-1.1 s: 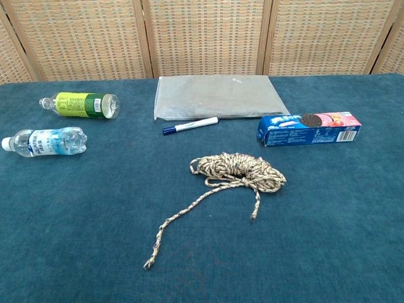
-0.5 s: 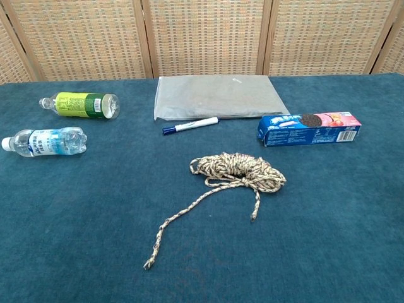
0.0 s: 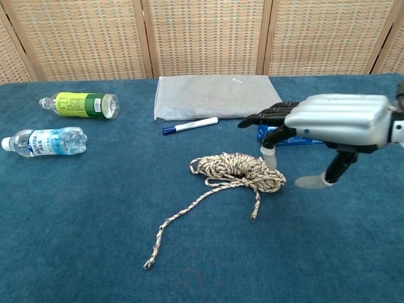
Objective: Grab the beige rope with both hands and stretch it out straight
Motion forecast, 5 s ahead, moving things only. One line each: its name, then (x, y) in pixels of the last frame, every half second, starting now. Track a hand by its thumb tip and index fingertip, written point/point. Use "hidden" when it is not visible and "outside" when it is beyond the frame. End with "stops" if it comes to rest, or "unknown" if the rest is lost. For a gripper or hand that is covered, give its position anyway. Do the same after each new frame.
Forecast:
left robot hand: outside outside outside outside outside (0, 120)/(19, 86) (35, 160)/(68, 130) (97, 183)/(117, 169) (134, 215)/(149, 207) (146, 234)/(159, 230) (153, 233)/(165, 231)
right robot hand: (295, 183)/(273, 169) (265, 202)/(252, 195) (260, 214)/(251, 207) (259, 215)/(252, 210) (254, 210)/(254, 206) (263, 201)/(265, 198) (278, 191)/(279, 188) (279, 192)/(280, 188) (280, 186)/(281, 183) (281, 188)/(283, 185) (283, 191)/(285, 187)

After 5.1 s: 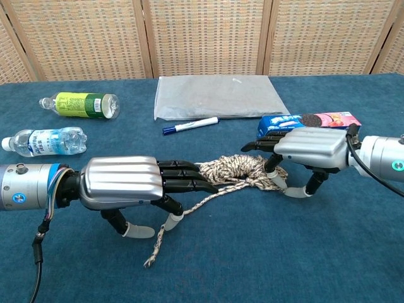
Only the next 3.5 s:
beige rope: (232, 180) (233, 181) (234, 181) (234, 181) (233, 176) (222, 165) (213, 155) (216, 156)
left robot hand: (155, 232)/(166, 230) (160, 240)/(172, 238) (164, 240)/(171, 240) (163, 231)/(167, 229) (137, 201)/(141, 199) (77, 162)/(81, 159) (29, 143)/(32, 140) (18, 154)/(50, 117)
right robot hand: (284, 191)/(285, 188) (285, 194)/(287, 191) (285, 194)/(287, 191) (288, 194)/(290, 191) (302, 184)/(303, 181) (335, 166)/(336, 162) (379, 152)/(381, 148) (397, 161)/(352, 127)

